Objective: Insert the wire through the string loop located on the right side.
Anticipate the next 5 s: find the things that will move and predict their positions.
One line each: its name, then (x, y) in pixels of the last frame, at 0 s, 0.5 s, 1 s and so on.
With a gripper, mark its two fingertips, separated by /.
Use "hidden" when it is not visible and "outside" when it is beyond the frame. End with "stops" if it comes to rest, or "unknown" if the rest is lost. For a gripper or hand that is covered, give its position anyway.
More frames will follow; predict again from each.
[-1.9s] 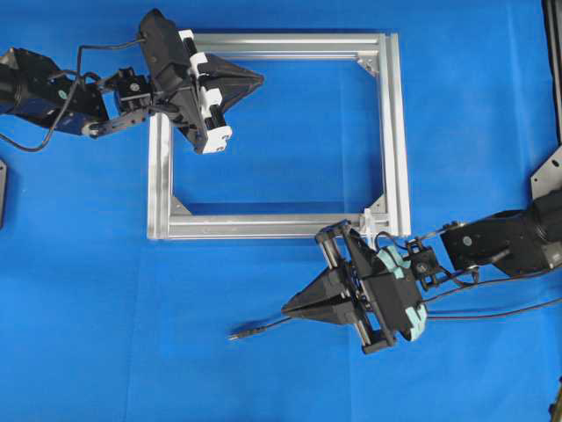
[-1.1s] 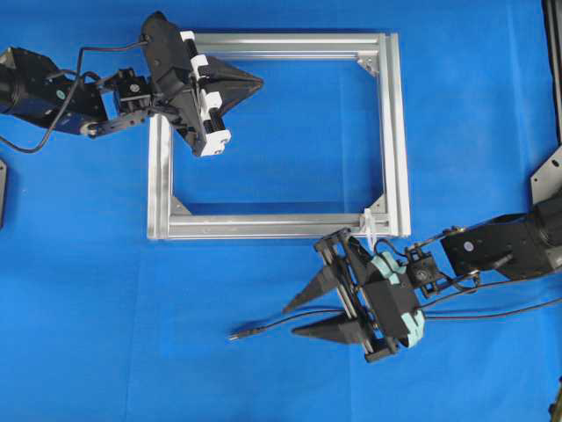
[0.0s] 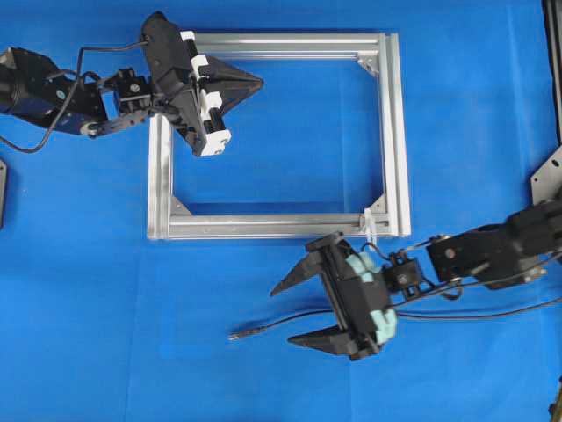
black wire with plug: (395, 316) (395, 316) (395, 314) (396, 311) (396, 309) (396, 309) (396, 309) (397, 309) (404, 306) (432, 291) (469, 269)
robot's right gripper: (291, 350)/(271, 291) (280, 355)/(263, 300) (268, 334)/(265, 323) (269, 329)/(269, 327) (274, 327)/(273, 326) (274, 327)/(273, 326) (274, 327)/(274, 326) (275, 328)/(275, 327) (278, 329)/(278, 327) (343, 309)/(343, 307) (430, 276)/(429, 274)

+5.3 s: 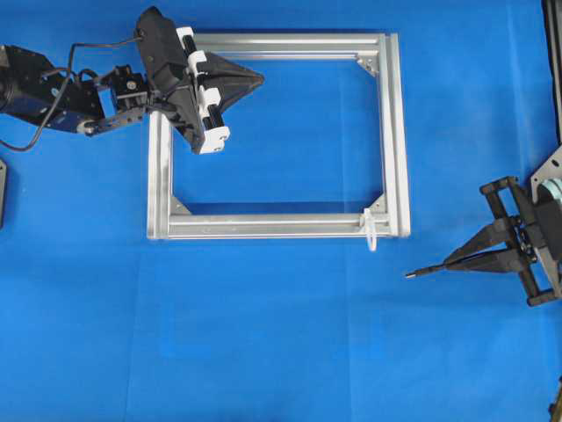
black wire with plug: (484, 258) (480, 241) (476, 223) (476, 223) (476, 223) (476, 223) (476, 223) (471, 225) (456, 232) stops
robot's left gripper: (259, 78)/(261, 82) (259, 78)/(261, 82) (260, 76)/(261, 80) (260, 76)/(261, 80) (260, 76)/(261, 80) (260, 77)/(261, 80) (260, 77)/(261, 80) (260, 77)/(261, 80) (260, 77)/(261, 80) (261, 80)/(262, 83) (268, 151)/(268, 155)
robot's right gripper: (452, 267)/(451, 266) (441, 244)/(441, 243) (433, 225)/(433, 223) (433, 224)/(433, 223) (433, 224)/(432, 223) (433, 224)/(432, 223) (433, 224)/(433, 223) (427, 225)/(427, 224) (392, 229)/(392, 228) (383, 231)/(383, 230) (383, 231)/(383, 229)

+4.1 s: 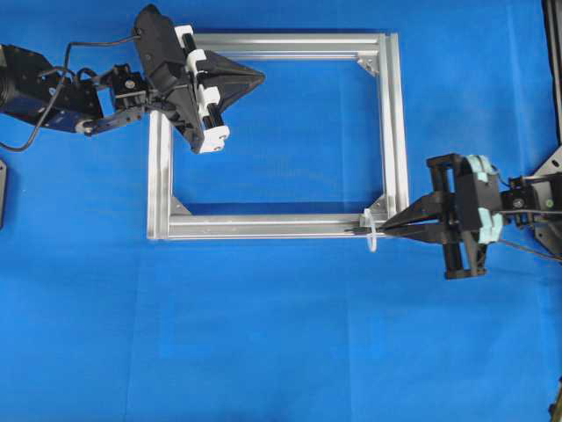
robot's left gripper: (260, 77)/(261, 80) (261, 81)/(262, 85) (268, 171)/(269, 175) (263, 235)/(263, 239) (300, 228)/(300, 232) (363, 223)/(363, 227) (361, 197)/(365, 245) (359, 195)/(364, 249) (352, 203)/(356, 254) stops

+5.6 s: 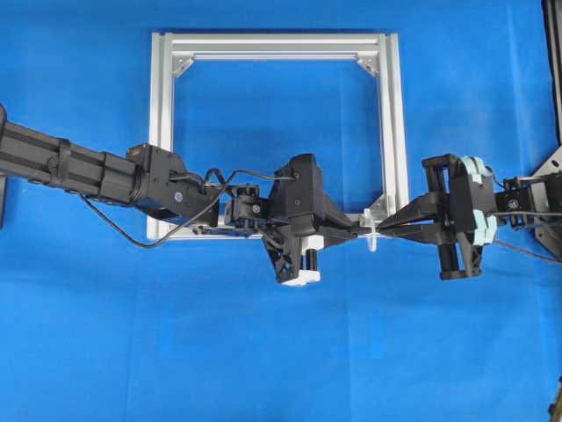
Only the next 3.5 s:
black wire with plug: (451, 233) (451, 231) (437, 233) (404, 240) (374, 245) (357, 242) (362, 237) (369, 235)
robot's left gripper: (355, 230)/(355, 239) (355, 230)/(355, 239) (348, 230)/(348, 239) (281, 233)/(281, 241) (189, 227)/(188, 235) (155, 221)/(154, 230) (157, 204)/(152, 247) (162, 198)/(156, 248)
robot's right gripper: (383, 232)/(383, 230) (384, 257)/(379, 207) (385, 262)/(378, 202) (385, 263)/(378, 203) (385, 263)/(379, 203) stops

